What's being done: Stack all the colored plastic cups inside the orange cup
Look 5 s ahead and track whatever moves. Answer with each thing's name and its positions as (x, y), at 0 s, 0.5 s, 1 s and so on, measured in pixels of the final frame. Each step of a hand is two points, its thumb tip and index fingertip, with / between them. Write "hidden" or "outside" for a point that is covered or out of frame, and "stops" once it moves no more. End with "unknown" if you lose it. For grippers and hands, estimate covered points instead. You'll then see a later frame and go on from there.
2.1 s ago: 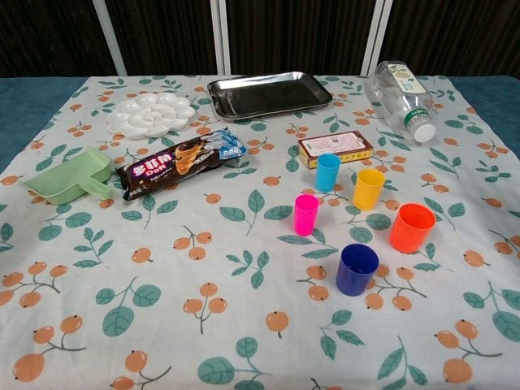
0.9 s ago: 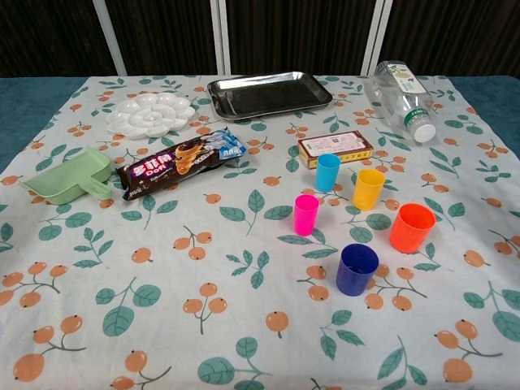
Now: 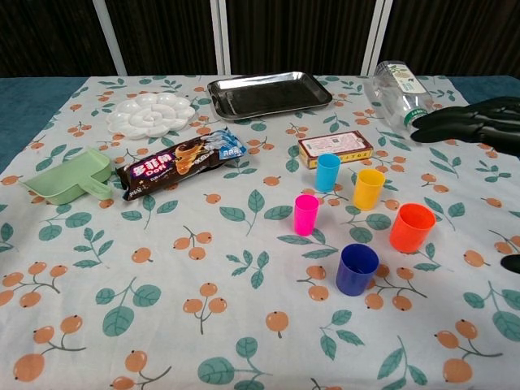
dark blue plastic cup: (357, 269) (357, 269) (357, 269) (357, 269) (357, 269) (357, 269) (357, 269) (356, 269) (361, 264) (382, 228) (416, 177)
five-fingered robot hand: (502, 262)/(413, 136) (428, 273)/(350, 178) (397, 283)/(335, 216) (384, 281)/(334, 231) (375, 274)/(333, 234) (374, 276)/(333, 237) (373, 276)/(334, 240) (371, 277)/(340, 247) (375, 272)/(347, 243) (399, 234)/(369, 206) (433, 180)/(403, 155)

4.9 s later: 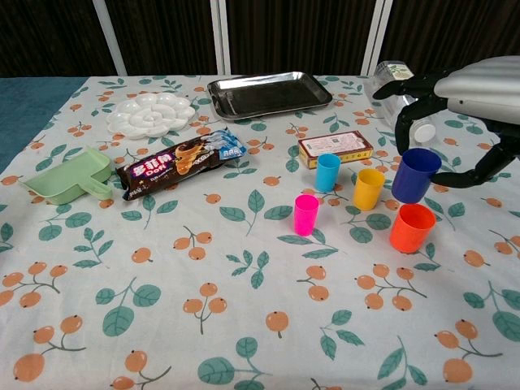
dark blue plastic cup: (416, 175) (415, 184) (422, 192) (422, 203) (422, 213) (413, 227) stops
five-fingered robot hand: (433, 178)/(404, 153) (431, 187)/(402, 162) (439, 194)/(410, 170) (439, 208)/(410, 183) (441, 213)/(400, 179) (448, 189)/(390, 125) (429, 157)/(375, 103) (401, 180)/(356, 143) (392, 186)/(353, 154) (389, 190)/(353, 162) (383, 191)/(353, 168)

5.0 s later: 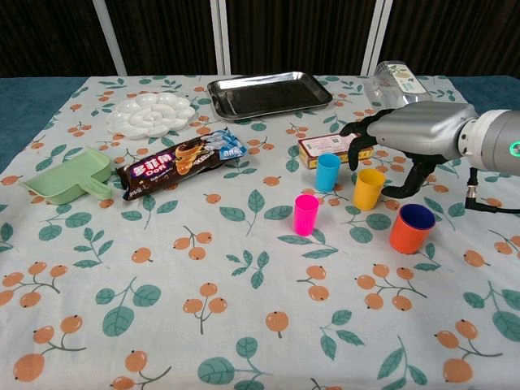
yellow plastic cup: (368, 189) (368, 189) (369, 189) (370, 186) (385, 179) (418, 174) (435, 182) (437, 195) (430, 203) (423, 213) (414, 225)
five-fingered robot hand: (383, 191)/(353, 168) (379, 190)/(354, 172) (378, 191)/(356, 174) (378, 187)/(359, 172) (395, 180)/(373, 163) (432, 176)/(405, 156) (452, 185)/(423, 164) (454, 199)/(425, 177) (447, 207)/(418, 185) (441, 207)/(401, 167) (430, 192)/(367, 115)

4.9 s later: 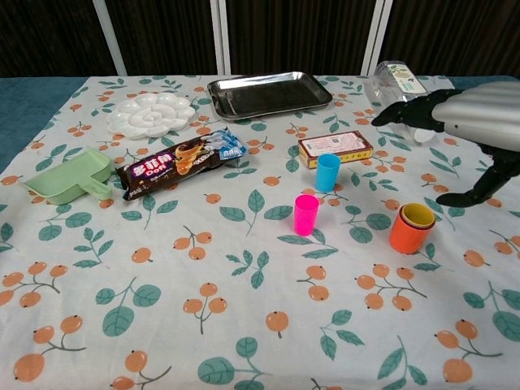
light blue plastic cup: (327, 172) (327, 172) (327, 172) (327, 172) (327, 172) (327, 172) (327, 174) (335, 170) (375, 161) (421, 172) (438, 183)
five-fingered robot hand: (438, 200)/(374, 123) (397, 161)/(340, 85) (365, 182)/(313, 113) (354, 176)/(320, 133) (344, 172)/(323, 147) (338, 172)/(319, 151) (334, 174)/(320, 154) (342, 170)/(328, 151) (386, 160)/(367, 141) (437, 172)/(414, 150) (455, 183)/(432, 161)

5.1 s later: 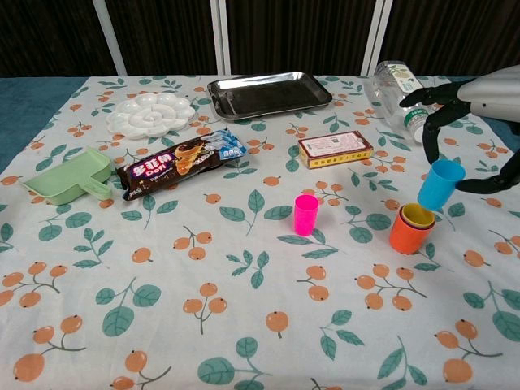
light blue plastic cup: (440, 184) (434, 195) (430, 199) (414, 224) stops
five-fingered robot hand: (457, 185)/(434, 163) (451, 197)/(427, 173) (446, 201)/(423, 177) (448, 212)/(394, 163) (419, 201)/(351, 119) (361, 216)/(292, 129) (341, 216)/(292, 153) (326, 211)/(298, 179) (319, 212)/(299, 187) (317, 213)/(300, 192) (319, 214)/(303, 193)

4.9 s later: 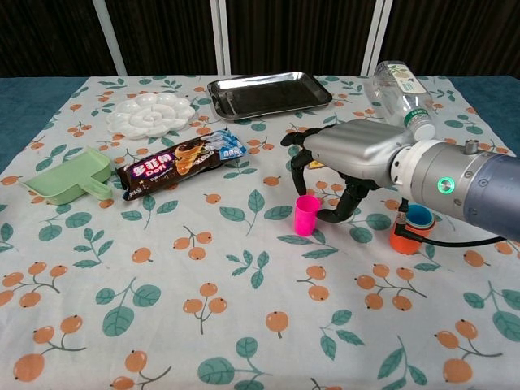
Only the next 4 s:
pink plastic cup: (306, 215) (307, 211) (318, 200) (370, 184) (417, 186) (426, 194) (426, 204) (418, 217) (414, 223)
five-fingered robot hand: (318, 214)/(303, 194) (319, 210)/(304, 190) (331, 198)/(316, 178) (386, 181)/(368, 160) (435, 182)/(415, 160) (444, 190)/(424, 169) (443, 200)/(424, 179) (461, 195)/(417, 131) outside

